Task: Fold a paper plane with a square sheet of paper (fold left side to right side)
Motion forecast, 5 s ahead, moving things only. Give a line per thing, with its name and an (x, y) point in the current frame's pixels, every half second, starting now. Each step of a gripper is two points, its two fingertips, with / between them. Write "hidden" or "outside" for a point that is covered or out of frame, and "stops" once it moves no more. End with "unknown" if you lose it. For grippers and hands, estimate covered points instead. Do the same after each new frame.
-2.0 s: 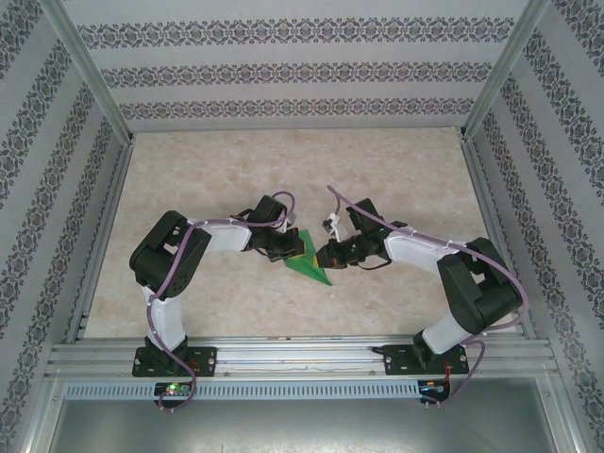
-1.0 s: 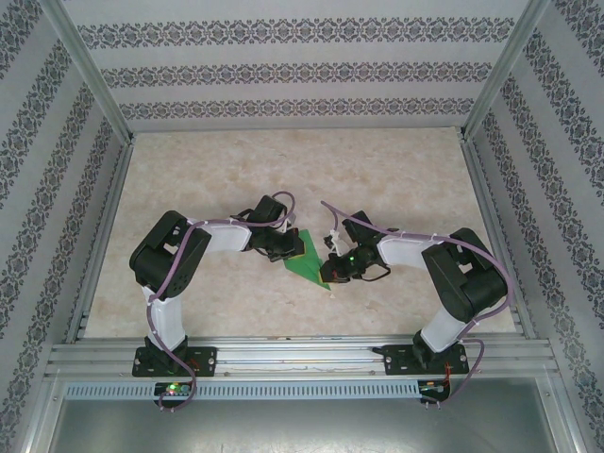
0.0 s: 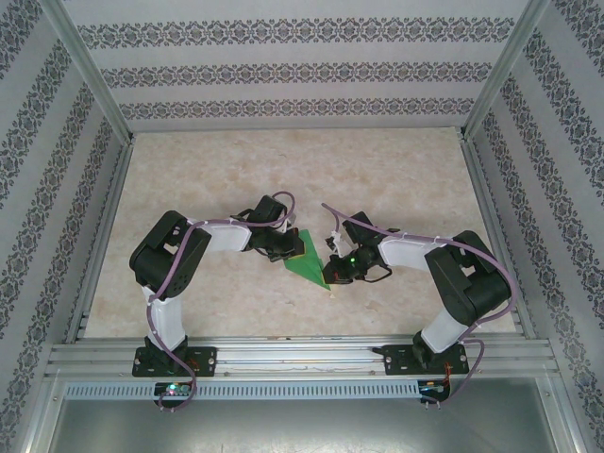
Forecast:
robot's right gripper: (324, 282)/(324, 282) (325, 282)/(326, 282) (326, 282)/(327, 282) (318, 281)/(318, 281) (319, 280)/(319, 280) (321, 282)/(321, 282) (323, 284)/(324, 284) (326, 285)/(326, 285) (333, 290)/(333, 290) (312, 269)/(312, 269) (316, 272)/(316, 272)

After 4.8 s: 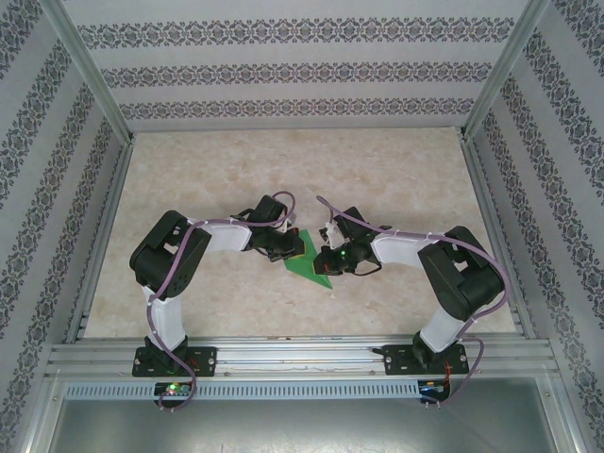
robot's left gripper: (304, 254)/(304, 254) (304, 254)/(304, 254) (303, 253)/(303, 253) (310, 246)/(310, 246) (314, 260)/(314, 260) (311, 261)/(311, 261) (299, 250)/(299, 250) (277, 235)/(277, 235) (294, 233)/(294, 233) (305, 251)/(305, 251) (305, 251)/(305, 251)

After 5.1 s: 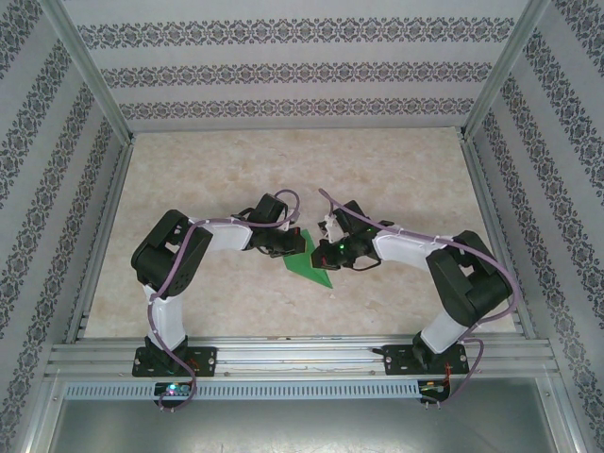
green folded paper: (303, 257) (303, 257) (303, 257) (303, 257) (304, 257) (303, 256) (303, 256) (303, 256) (305, 247) (312, 205) (305, 205)
robot's left gripper: (305, 251)/(305, 251) (305, 251)/(305, 251) (305, 251)/(305, 251) (304, 251)/(304, 251) (304, 251)/(304, 251) (304, 251)/(304, 251) (302, 249)/(306, 249) (274, 219)/(284, 217) (254, 221)/(265, 218) (261, 201)/(270, 200) (290, 200)/(296, 199)
robot's right gripper: (312, 265)/(312, 266) (309, 268)/(309, 268) (313, 270)/(313, 270) (319, 274)/(319, 274) (325, 279)/(325, 279) (334, 283)/(334, 283) (347, 285)/(350, 285) (322, 257)/(332, 255) (312, 260)/(313, 260) (320, 220)/(320, 220) (310, 211)/(310, 211)

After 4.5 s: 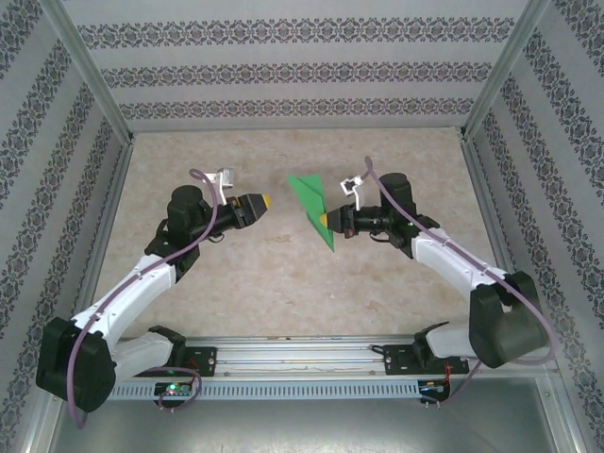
green folded paper: (312, 205) (305, 205) (298, 205) (297, 203) (298, 200) (300, 198) (303, 198) (315, 201) (323, 214) (324, 228) (322, 238)
robot's left gripper: (261, 201)/(270, 199) (290, 200)/(296, 199) (294, 200)/(297, 200) (294, 198)/(294, 198) (297, 197)/(297, 197) (300, 198)/(300, 198) (297, 199)/(300, 199) (249, 196)/(265, 199) (187, 203)/(216, 204) (181, 205)/(212, 206) (181, 206)/(212, 206)
robot's right gripper: (320, 220)/(320, 220) (310, 211)/(310, 211) (307, 212)/(307, 212) (310, 210)/(312, 208) (319, 222)/(329, 221) (308, 217)/(312, 216) (311, 211)/(311, 211) (322, 213)/(323, 213) (336, 226)/(336, 226) (333, 236)/(333, 235) (319, 252)/(326, 245)

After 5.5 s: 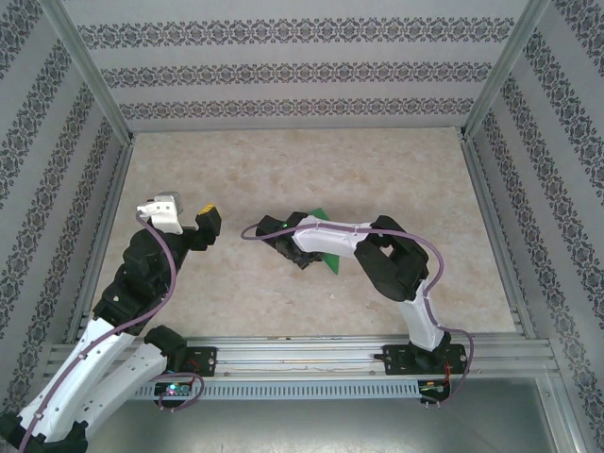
green folded paper: (322, 238) (322, 238) (322, 238) (322, 238) (322, 238) (322, 238) (320, 239) (314, 241) (312, 247) (310, 253) (311, 257)
robot's left gripper: (181, 206)/(213, 206) (181, 206)/(215, 206) (205, 212)/(236, 210) (250, 225)/(268, 222) (292, 233)/(305, 228) (307, 232)/(315, 227) (314, 225)/(314, 225) (304, 230)/(304, 230) (304, 238)/(304, 238) (300, 242)/(300, 242) (278, 243)/(290, 246)
robot's right gripper: (310, 255)/(326, 243) (297, 253)/(325, 235) (303, 238)/(335, 225) (346, 226)/(376, 228) (362, 232)/(383, 244) (365, 227)/(384, 239) (361, 231)/(378, 240) (339, 234)/(351, 234) (320, 235)/(326, 233) stops

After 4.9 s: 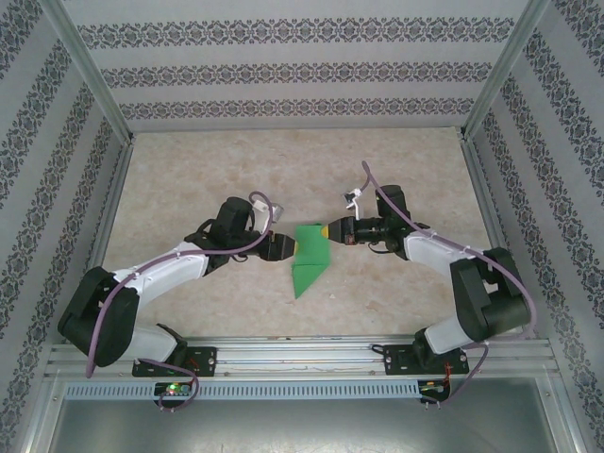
green folded paper: (311, 256) (313, 260) (314, 260) (314, 261) (313, 261) (313, 261) (316, 260) (319, 260) (322, 258) (325, 256) (327, 254)
robot's left gripper: (286, 243)/(297, 247) (280, 254)/(292, 261) (309, 273)/(322, 287) (309, 269)/(322, 284) (307, 275)/(313, 282) (308, 278)/(308, 278) (309, 278)/(309, 278) (318, 273)/(318, 273) (322, 270)/(322, 270) (326, 269)/(326, 269) (327, 269)/(327, 269)
robot's right gripper: (322, 233)/(322, 233) (330, 238)/(330, 238) (332, 238)/(332, 238) (332, 240)/(332, 240) (331, 241)/(331, 241) (332, 243)/(333, 243) (354, 226)/(364, 233) (355, 243)/(366, 249) (344, 249)/(354, 254) (335, 247)/(344, 253) (332, 248)/(340, 254)

